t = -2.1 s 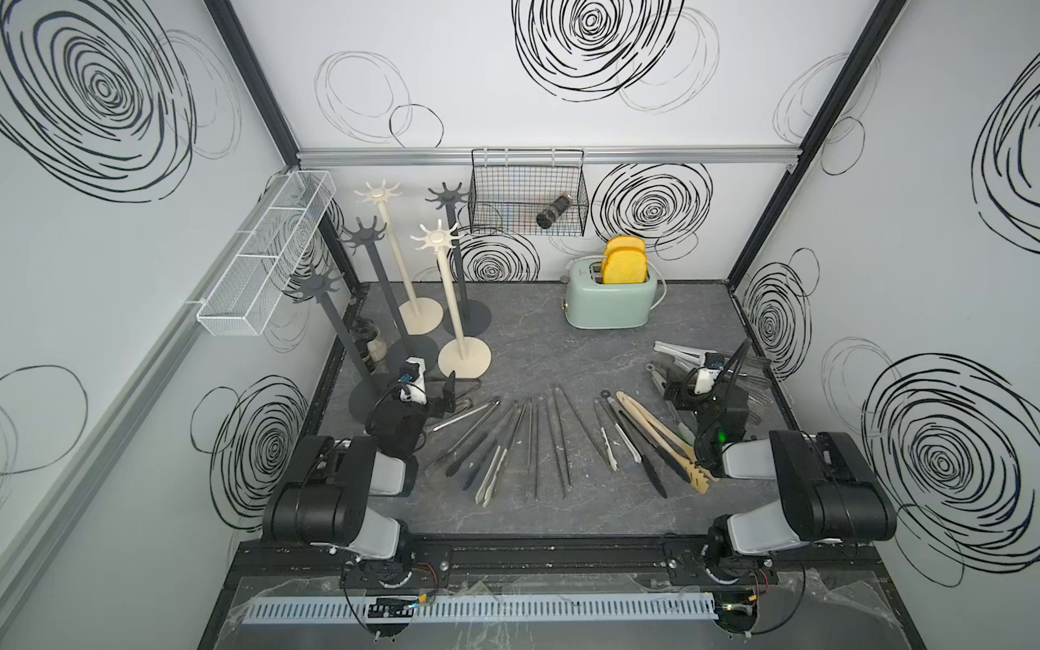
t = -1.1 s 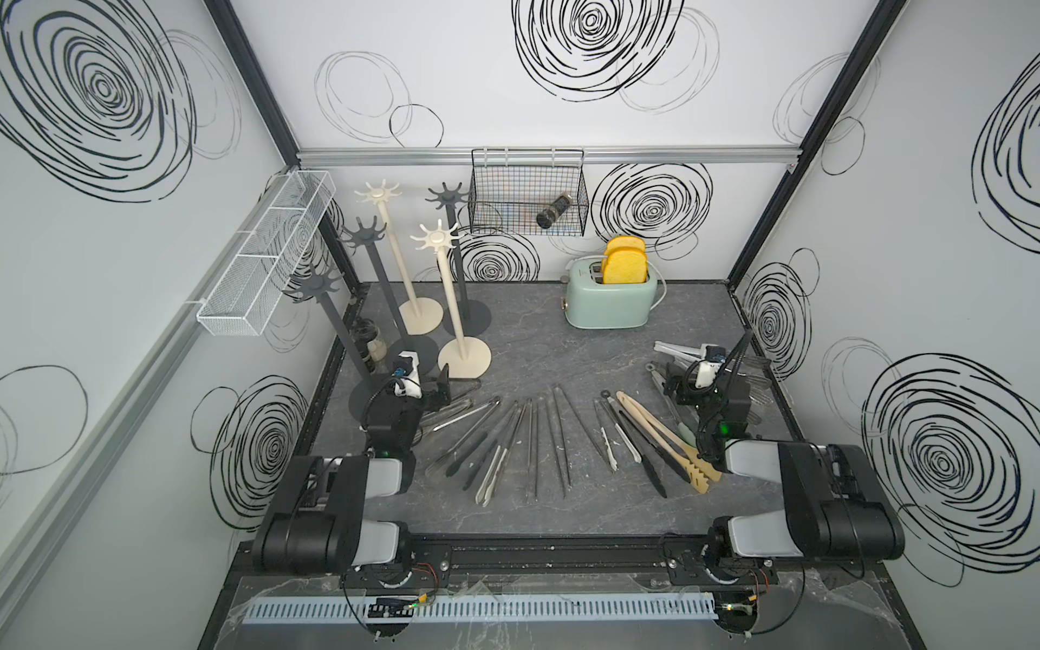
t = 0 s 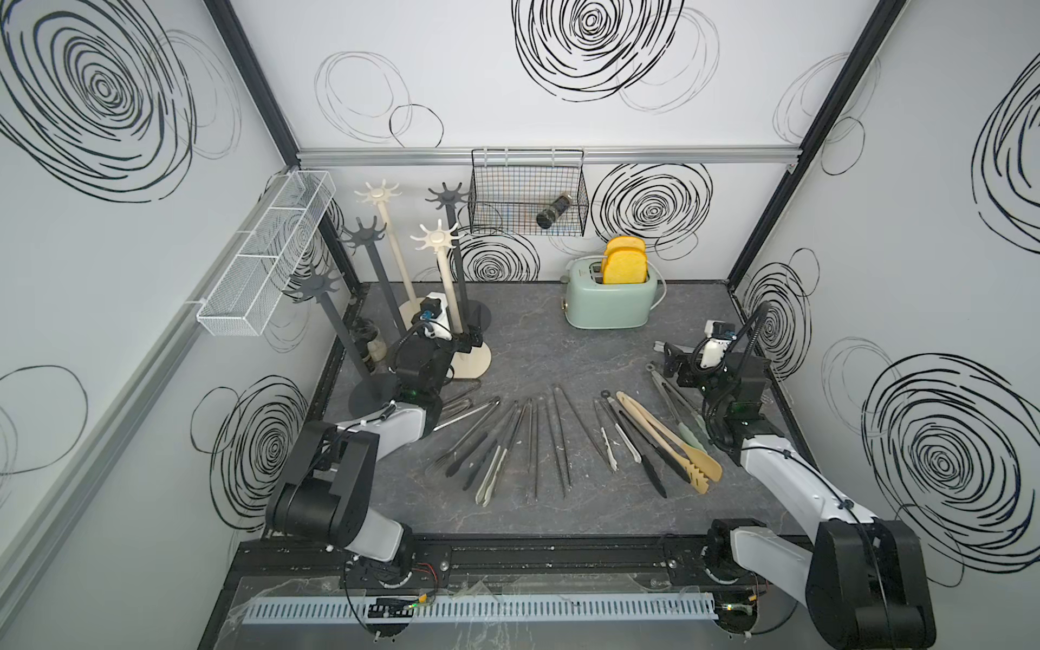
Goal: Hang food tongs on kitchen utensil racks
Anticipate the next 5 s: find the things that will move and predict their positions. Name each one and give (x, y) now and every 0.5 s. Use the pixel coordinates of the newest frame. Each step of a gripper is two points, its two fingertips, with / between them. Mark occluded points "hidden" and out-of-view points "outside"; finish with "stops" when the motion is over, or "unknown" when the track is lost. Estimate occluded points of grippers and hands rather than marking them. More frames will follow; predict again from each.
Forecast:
cream utensil rack: (453, 309) (453, 309) (455, 309) (489, 313) (533, 318) (574, 313) (606, 309) (617, 305) stops
robot's left gripper: (440, 301)/(478, 306) (437, 282)/(469, 285) (452, 284)/(460, 285) (478, 289)/(485, 291) (540, 296)/(547, 300) (583, 288)/(589, 292) (621, 283)/(628, 287) (628, 274)/(635, 277) (628, 269)/(635, 273) (624, 273)/(631, 277) (616, 273)/(634, 283)

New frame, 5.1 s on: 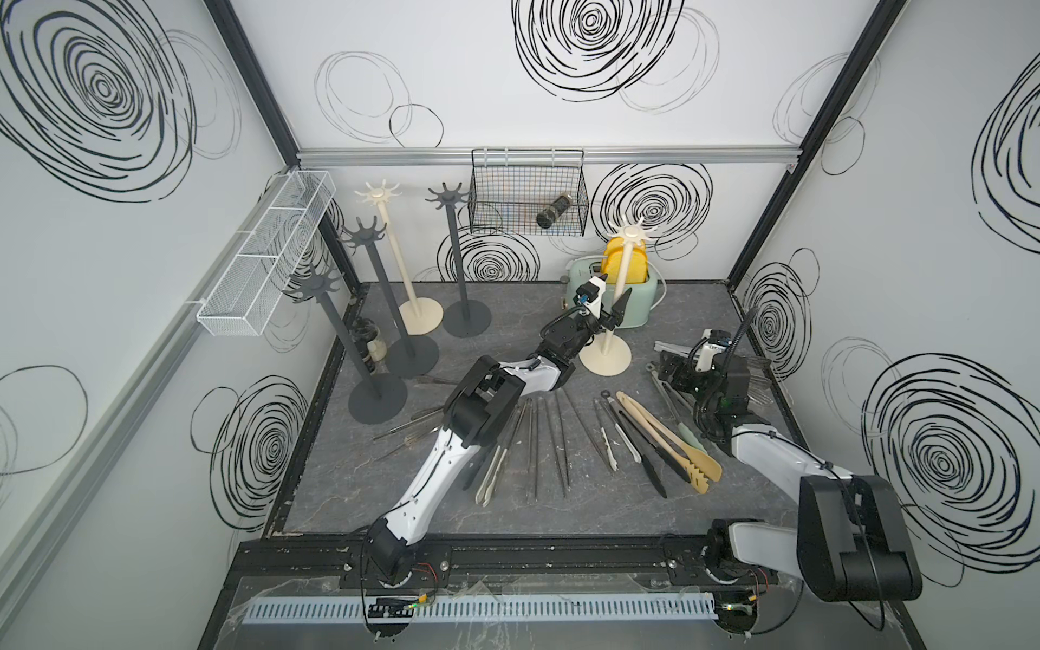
robot's left gripper: (609, 274)/(633, 288) (580, 284)/(614, 304) (537, 306)/(569, 323) (535, 346)/(564, 363) (531, 386)/(559, 405) (518, 395)/(546, 413) (515, 397)/(543, 413) (512, 390)/(541, 405) (503, 393)/(533, 405) (485, 386)/(517, 393) (464, 389)/(485, 390)
robot's right gripper: (662, 353)/(698, 363) (636, 343)/(671, 343) (608, 304)/(644, 297) (609, 293)/(629, 288) (616, 287)/(621, 285) (619, 284)/(625, 283) (620, 285)/(626, 284) (619, 286)/(625, 285) (611, 302)/(633, 299) (620, 319)/(651, 316) (618, 349)/(649, 346)

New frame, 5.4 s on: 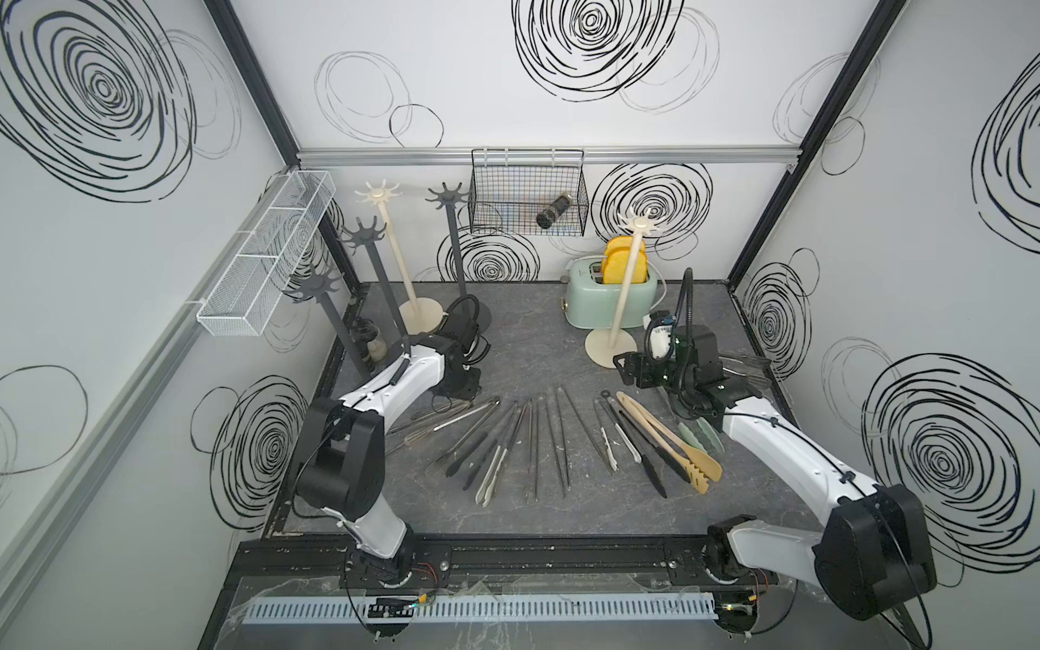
steel tongs with slotted tips: (466, 429) (466, 429) (466, 429) (466, 429) (466, 429) (467, 430) (468, 431) (467, 432) (466, 433) (470, 428) (488, 398)
robot's left gripper: (452, 390)/(470, 393) (459, 404)/(473, 409) (469, 409)/(483, 415) (486, 395)/(497, 403) (481, 398)/(492, 406) (479, 398)/(490, 406) (478, 388)/(488, 395) (476, 401)/(486, 408) (473, 412)/(484, 420) (478, 415)/(483, 420) (481, 407)/(483, 409)

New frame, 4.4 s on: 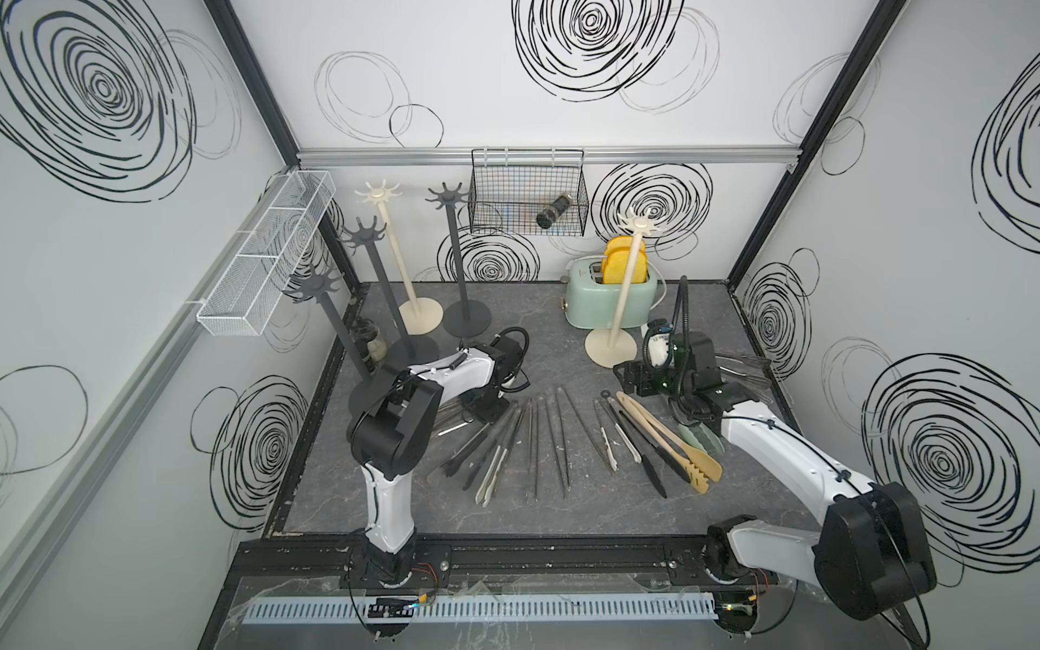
steel tongs with slotted tips: (466, 434) (484, 404) (502, 374) (520, 344) (547, 315) (574, 285) (595, 273) (601, 270) (605, 273) stops
robot's left gripper: (477, 415)/(484, 421) (480, 410)/(482, 412) (484, 383)/(486, 385) (533, 303)/(536, 305) (589, 263)/(592, 265) (596, 231)/(598, 234) (607, 236)/(610, 239) (611, 229)/(613, 231) (614, 236)/(616, 239) (619, 242)/(621, 244) (618, 241)/(622, 246)
robot's right gripper: (615, 369)/(644, 365) (615, 370)/(644, 366) (619, 367)/(649, 364) (654, 351)/(685, 353) (656, 352)/(686, 353) (654, 354)/(684, 354) (653, 355)/(682, 355) (653, 356)/(682, 356) stops

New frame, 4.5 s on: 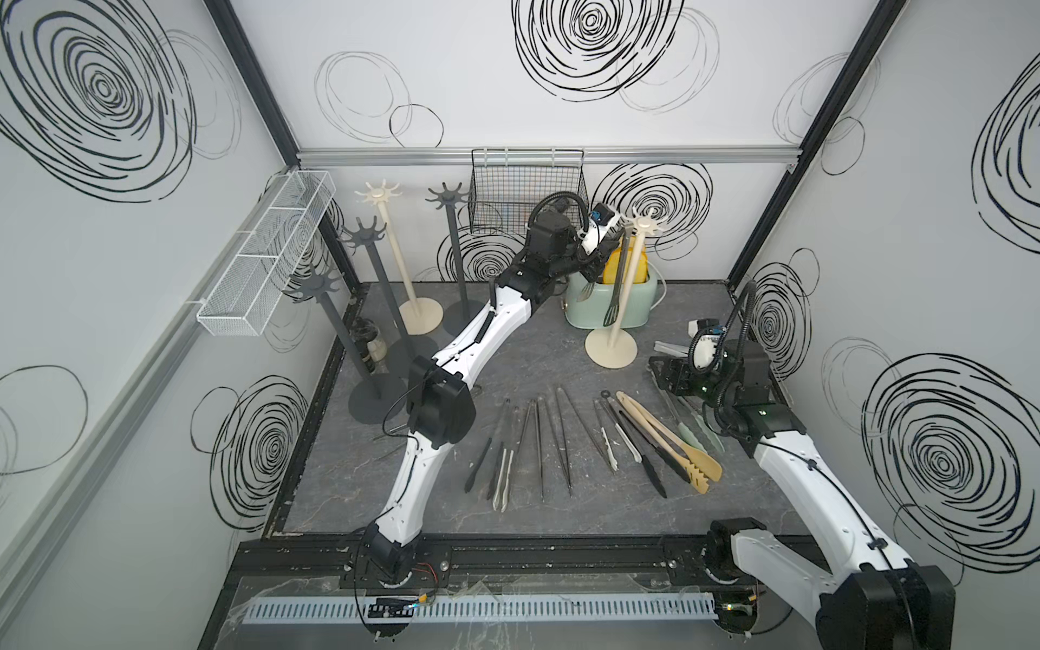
robot's left gripper: (619, 242)/(621, 244) (618, 241)/(622, 246) (618, 241)/(624, 248) (623, 234)/(628, 240) (617, 250)/(622, 257) (590, 250)/(598, 260) (535, 297)/(549, 305) (519, 292)/(531, 296) (521, 294)/(531, 298) stops
robot's right gripper: (650, 360)/(679, 360) (648, 361)/(676, 361) (648, 361)/(676, 362) (647, 361)/(675, 362) (642, 360)/(669, 359) (651, 341)/(681, 341) (721, 324)/(745, 330) (710, 356)/(732, 354) (710, 353)/(723, 343) (703, 351)/(712, 340) (700, 349)/(704, 343)

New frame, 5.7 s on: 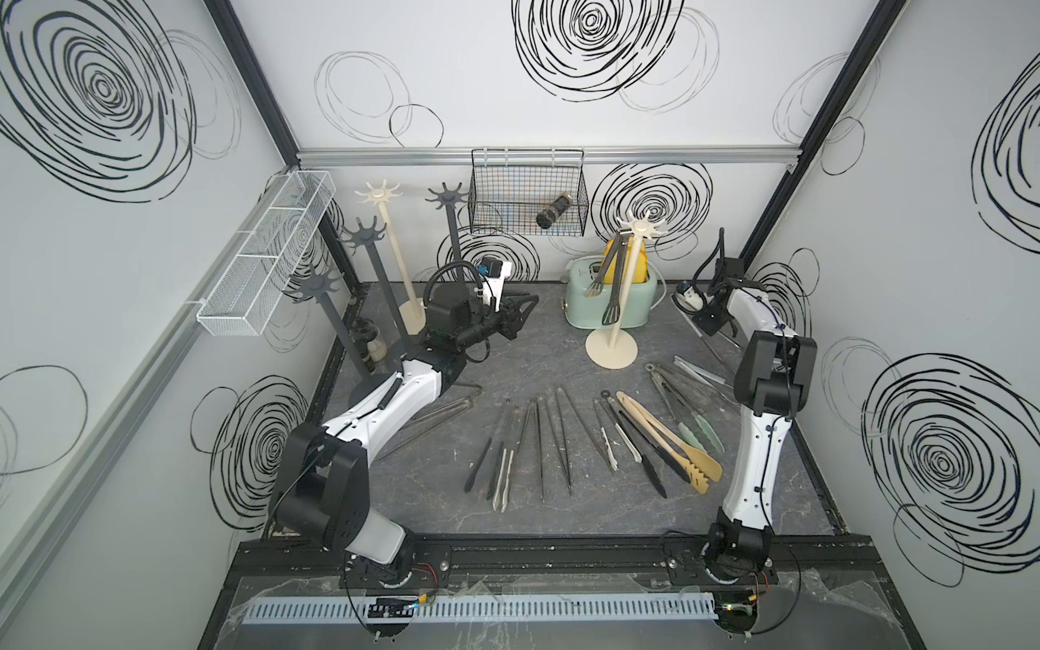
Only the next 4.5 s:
white-handled tongs: (709, 331) (679, 296) (654, 268) (653, 269) (656, 273) (654, 291) (647, 296) (639, 294) stops
robot's left gripper: (530, 294)/(539, 298) (513, 280)/(525, 286) (511, 292)/(523, 297) (509, 292)/(521, 298) (508, 292)/(520, 297) (509, 293)/(520, 298) stops
robot's right gripper: (708, 322)/(709, 321) (737, 258)/(738, 257) (651, 257)/(652, 256) (656, 258)/(658, 257) (665, 258)/(666, 257) (657, 284)/(659, 283) (652, 288)/(654, 288) (645, 287)/(646, 286) (639, 289)/(643, 288) (633, 309)/(641, 307)

